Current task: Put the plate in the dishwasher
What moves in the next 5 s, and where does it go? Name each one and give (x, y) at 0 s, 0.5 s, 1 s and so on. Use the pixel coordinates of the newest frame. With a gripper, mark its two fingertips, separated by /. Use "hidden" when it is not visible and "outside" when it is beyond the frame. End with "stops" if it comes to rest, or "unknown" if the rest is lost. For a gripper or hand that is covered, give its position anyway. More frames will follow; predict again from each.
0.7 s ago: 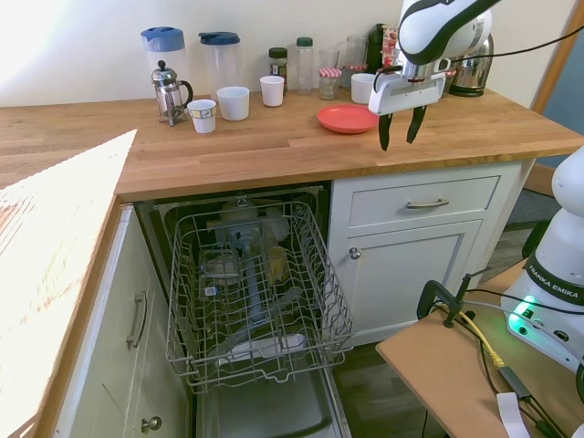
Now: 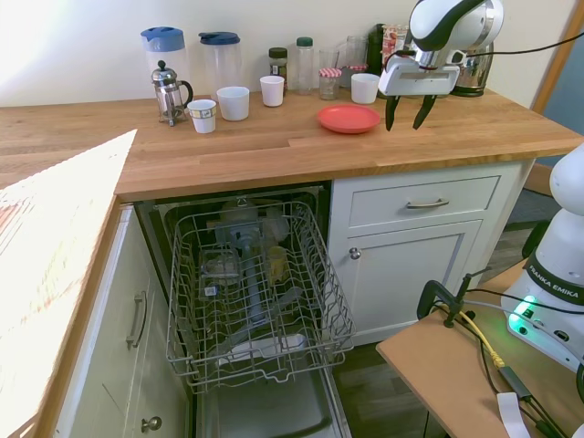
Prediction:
red plate: (348, 119) (348, 119) (348, 119) (348, 119) (347, 119) (333, 118) (327, 121) (332, 98) (295, 82) (265, 182) (254, 246)
gripper: (415, 126)/(389, 127) (393, 108)/(370, 104) (384, 124)/(361, 117) (389, 125)/(364, 119) (381, 123)/(359, 117) (366, 128)/(356, 125) (359, 123)/(357, 123) (364, 88)/(364, 88) (323, 45)/(323, 45) (276, 147)/(276, 147) (235, 224)/(235, 224)

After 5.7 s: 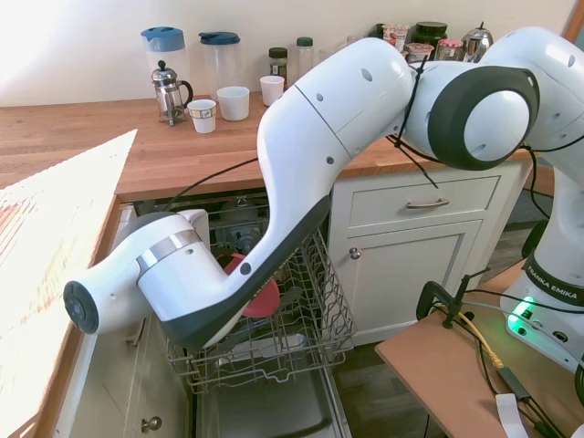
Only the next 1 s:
gripper: (230, 250)/(230, 250) (229, 234)/(228, 241) (236, 235)/(235, 258)

